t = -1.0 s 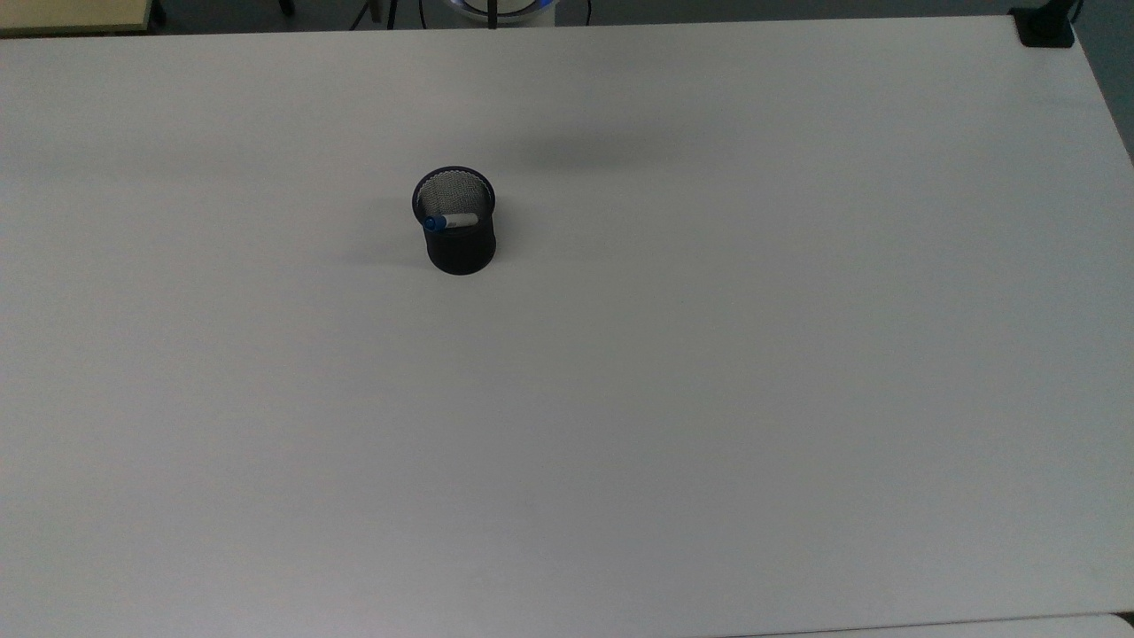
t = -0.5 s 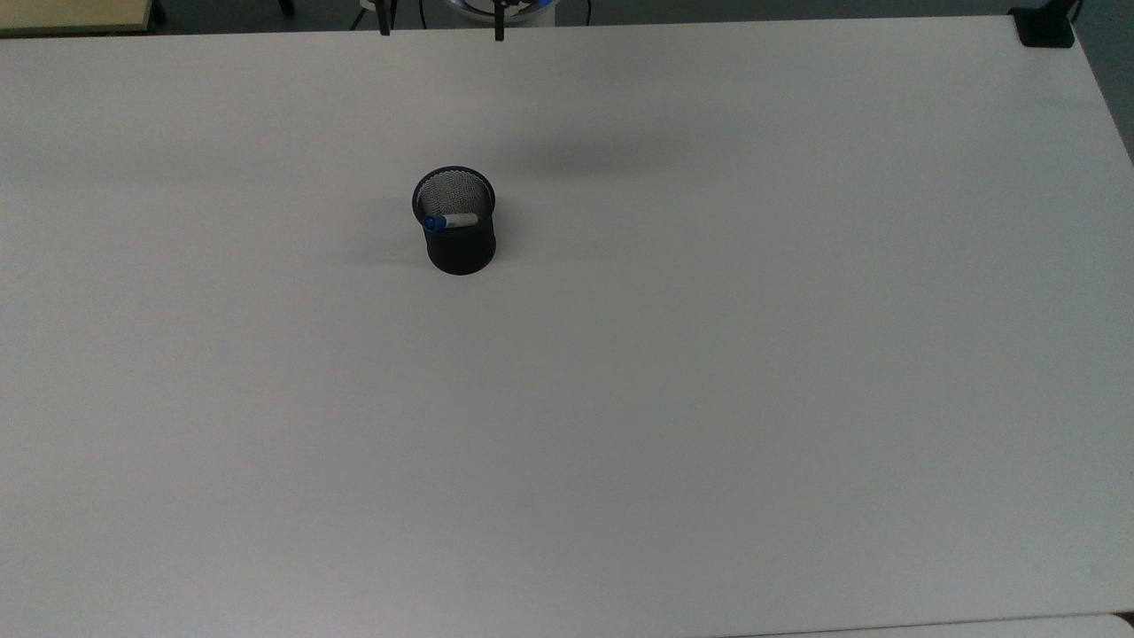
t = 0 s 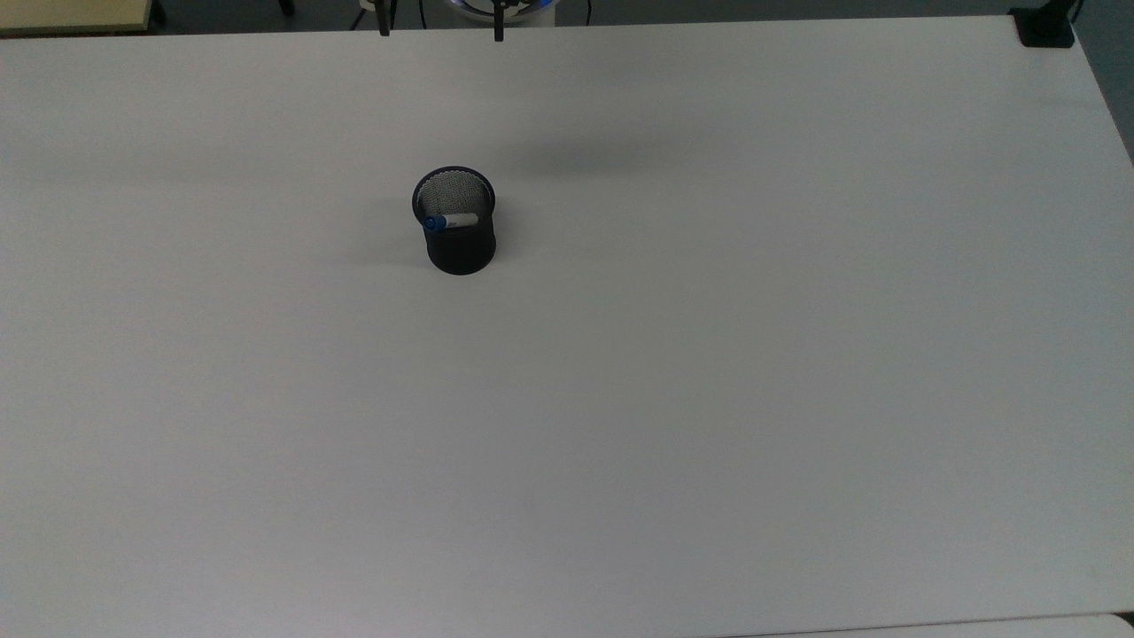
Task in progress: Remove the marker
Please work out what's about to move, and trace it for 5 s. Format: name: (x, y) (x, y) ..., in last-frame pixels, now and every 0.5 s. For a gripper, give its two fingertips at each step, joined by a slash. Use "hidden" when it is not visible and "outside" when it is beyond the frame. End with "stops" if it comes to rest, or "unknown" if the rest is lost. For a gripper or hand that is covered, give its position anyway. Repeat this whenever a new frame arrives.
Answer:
gripper: (392, 27)/(494, 33) (392, 29)/(494, 34) (393, 32)/(494, 37) (401, 39)/(502, 43) (427, 56)/(526, 57) (419, 54)/(519, 56) (408, 69)/(507, 72) (328, 103)/(424, 112) (379, 124)/(470, 132) (397, 155)/(485, 165) (389, 180)/(476, 196)

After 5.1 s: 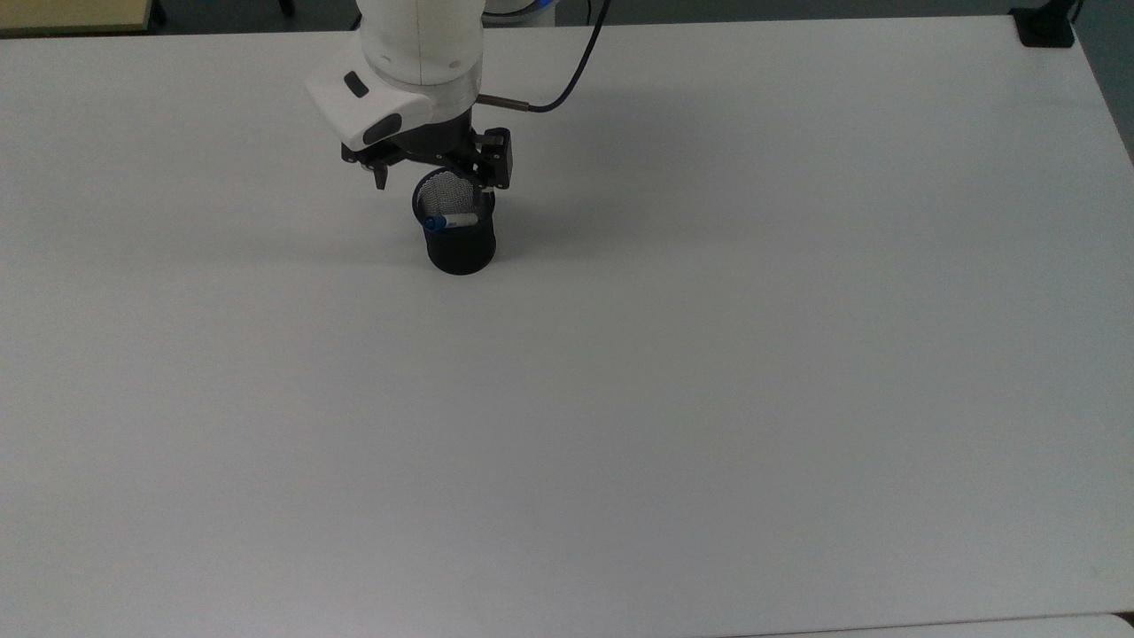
white marker with blue cap: (454, 222) (454, 222) (454, 222) (454, 222) (453, 221) (441, 216) (431, 185) (475, 147) (594, 160) hidden (539, 218)
gripper: (388, 183)/(475, 199) (384, 183)/(471, 200) (379, 201)/(459, 218) (402, 221)/(449, 231) (419, 224)/(443, 229) (427, 224)/(441, 227) (416, 186)/(432, 189) (461, 140)/(479, 142) (611, 172)/(626, 173) (623, 215)/(641, 215) (583, 226)/(642, 229)

